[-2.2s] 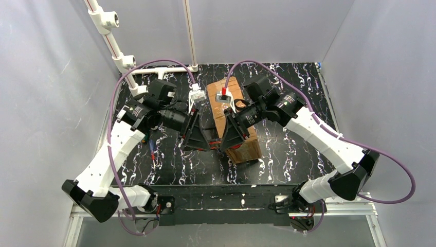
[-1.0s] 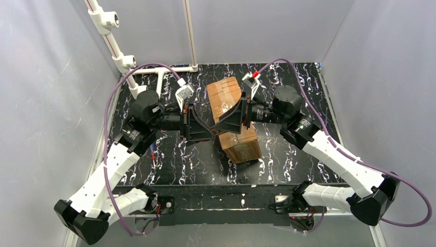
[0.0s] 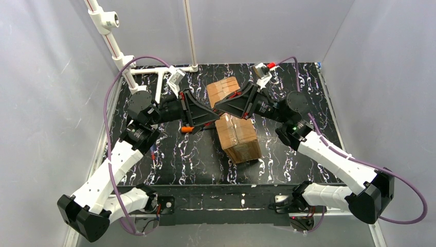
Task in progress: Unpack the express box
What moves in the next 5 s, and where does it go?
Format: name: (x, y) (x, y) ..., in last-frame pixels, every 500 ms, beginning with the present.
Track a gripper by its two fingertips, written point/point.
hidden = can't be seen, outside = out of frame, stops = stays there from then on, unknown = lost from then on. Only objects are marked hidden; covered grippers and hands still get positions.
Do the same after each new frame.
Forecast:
taped cardboard box: (234, 121) (234, 121) (234, 121) (235, 122) (237, 122) (240, 120) (243, 119) (247, 117) (256, 115) stops
red utility knife: (220, 111) (224, 101) (233, 78) (230, 76) (228, 75) (231, 72) (233, 68) (239, 66) (246, 65) stops
left gripper: (220, 116)/(218, 119) (216, 115)/(214, 119) (209, 111)/(205, 117) (219, 112)/(212, 118) (229, 112)/(220, 119) (231, 110)/(222, 117) (233, 109)/(224, 115) (236, 102)/(227, 108) (236, 86)/(227, 93) (240, 85)/(230, 91) (244, 85)/(232, 91)
right gripper: (214, 106)/(217, 109) (220, 97)/(223, 101) (229, 76)/(232, 81) (227, 75)/(231, 78) (226, 75)/(230, 76) (229, 72)/(233, 73) (231, 68)/(235, 70) (237, 66)/(241, 68) (244, 65)/(248, 66) stops

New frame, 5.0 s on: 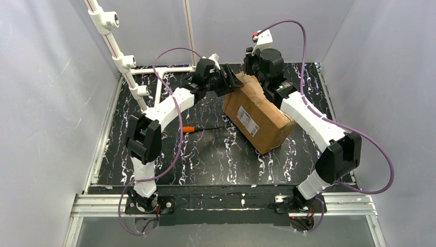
red utility knife: (247, 66) (246, 66) (243, 67) (243, 67) (242, 65) (243, 63) (243, 64) (243, 65) (243, 69) (246, 76) (248, 80)
left gripper: (244, 85)/(232, 91) (239, 87)/(229, 92) (238, 87)/(228, 92) (236, 87)/(227, 92) (236, 88)/(227, 92) (236, 88)/(226, 93) (236, 88)/(226, 93) (236, 88)/(226, 93) (236, 88)/(226, 93) (237, 90)/(227, 94) (239, 90)/(229, 96)
right gripper: (245, 66)/(249, 67) (243, 65)/(248, 66) (241, 64)/(245, 66) (241, 64)/(245, 66) (240, 62)/(244, 63) (241, 61)/(245, 62) (241, 61)/(245, 62) (240, 62)/(245, 64) (241, 67)/(245, 68) (244, 74)/(248, 76) (246, 79)/(250, 80)

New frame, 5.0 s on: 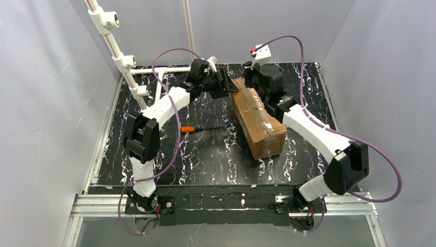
red utility knife: (248, 79) (255, 91) (256, 91) (256, 90) (256, 90) (254, 93) (255, 102) (255, 98) (258, 98) (256, 83) (242, 82)
left gripper: (239, 90)/(229, 96) (244, 89)/(234, 97) (239, 83)/(228, 88) (249, 107)/(239, 114) (259, 131)/(251, 141) (265, 144)/(257, 157) (262, 137)/(251, 148) (259, 137)/(248, 146) (258, 137)/(248, 146) (259, 138)/(247, 150) (245, 121)/(236, 130)
right gripper: (246, 78)/(250, 79) (253, 90)/(257, 91) (254, 91)/(258, 92) (254, 90)/(258, 92) (254, 90)/(258, 91) (252, 93)/(256, 95) (253, 103)/(257, 103) (253, 100)/(257, 99) (256, 100)/(261, 99) (254, 88)/(260, 88) (241, 89)/(246, 90)

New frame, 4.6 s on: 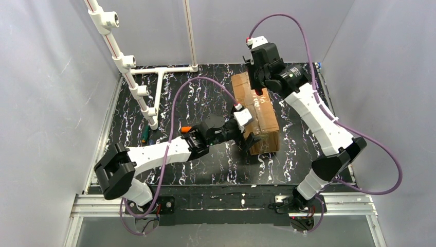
red utility knife: (255, 81) (240, 82) (226, 83) (218, 87) (212, 84) (211, 72) (212, 73) stops
left gripper: (260, 139)/(247, 151) (243, 119)/(235, 127) (226, 99)/(222, 104) (223, 86)/(220, 90) (216, 77)/(214, 81) (213, 67)/(212, 72) stops
right gripper: (254, 87)/(260, 86) (240, 89)/(245, 90) (225, 92)/(230, 95) (222, 96)/(225, 100) (225, 97)/(229, 100) (215, 82)/(220, 81) (219, 69)/(222, 74) (219, 67)/(221, 73) (223, 67)/(226, 74) (226, 68)/(229, 75) (221, 70)/(224, 76)

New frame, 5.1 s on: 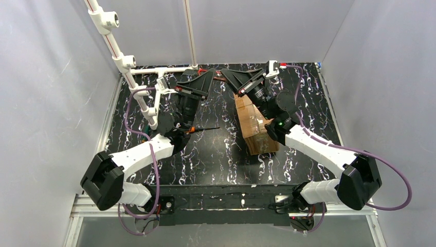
taped cardboard box: (255, 113) (255, 113) (255, 113) (255, 113) (257, 113) (259, 110) (259, 109) (253, 112) (246, 116) (246, 119) (250, 119)
red utility knife: (213, 75) (236, 58) (255, 47) (258, 60) (249, 64) (264, 64) (282, 83) (276, 103) (266, 102) (259, 88) (250, 70)
left gripper: (215, 69)/(213, 74) (227, 97)/(223, 102) (238, 119)/(231, 124) (242, 110)/(233, 115) (249, 109)/(238, 114) (252, 107)/(241, 112) (254, 105)/(243, 109) (249, 104)/(236, 110) (242, 108)/(228, 115) (239, 114)/(226, 119) (240, 110)/(228, 116)
right gripper: (221, 70)/(224, 76) (240, 53)/(243, 60) (256, 42)/(259, 49) (255, 56)/(258, 60) (247, 62)/(251, 64) (262, 63)/(266, 64) (280, 84)/(284, 85) (274, 104)/(278, 106) (264, 103)/(268, 104) (257, 89)/(261, 90) (248, 70)/(253, 72)

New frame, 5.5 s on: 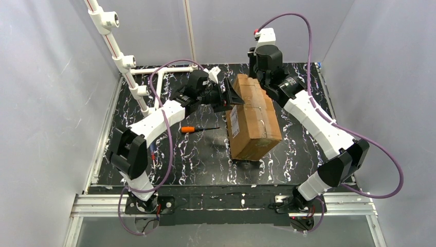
red utility knife: (253, 69) (256, 70) (257, 70) (258, 66) (258, 66) (257, 68) (258, 72) (259, 78) (259, 81) (261, 82) (262, 83)
right gripper: (251, 69)/(255, 70) (254, 69)/(258, 71) (254, 68)/(258, 71) (256, 64)/(260, 68) (256, 64)/(259, 68) (255, 66)/(259, 70) (256, 70)/(260, 74) (257, 77)/(261, 81) (257, 79)/(260, 83) stops

